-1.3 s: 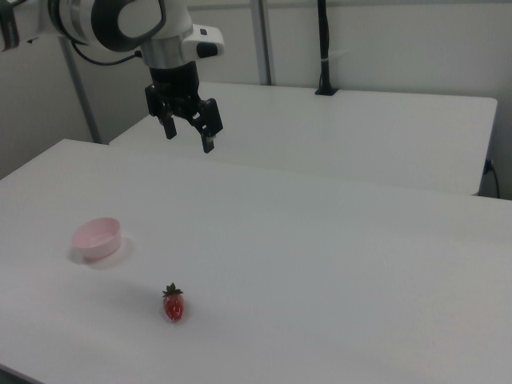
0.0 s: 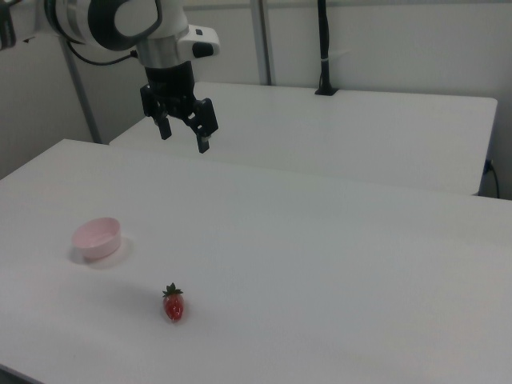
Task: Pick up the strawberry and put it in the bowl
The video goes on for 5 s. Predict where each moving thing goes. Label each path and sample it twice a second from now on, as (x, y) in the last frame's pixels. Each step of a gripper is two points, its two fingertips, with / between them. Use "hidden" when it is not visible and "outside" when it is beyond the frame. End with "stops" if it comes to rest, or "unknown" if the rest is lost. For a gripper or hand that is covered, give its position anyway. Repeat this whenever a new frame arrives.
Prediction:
red strawberry: (174, 304) (174, 304) (174, 304) (174, 304) (174, 304) (174, 304) (171, 305) (158, 282) (139, 244) (119, 206) (106, 207)
gripper: (204, 150)/(169, 139) (201, 154)/(165, 143) (208, 166)/(169, 161) (209, 217)/(167, 223) (188, 271)/(146, 280) (183, 294)/(148, 302) (186, 303)/(157, 311) (182, 306)/(164, 311) (186, 251)/(168, 256) (151, 195)/(135, 197) (99, 215)/(85, 215)

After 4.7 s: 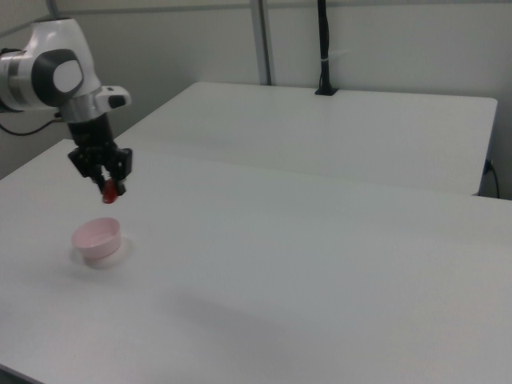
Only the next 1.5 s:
red strawberry: (110, 190) (102, 221) (99, 235) (101, 236)
gripper: (122, 193)/(107, 193) (101, 233)/(88, 231) (112, 234)/(88, 231) (125, 181)/(98, 176)

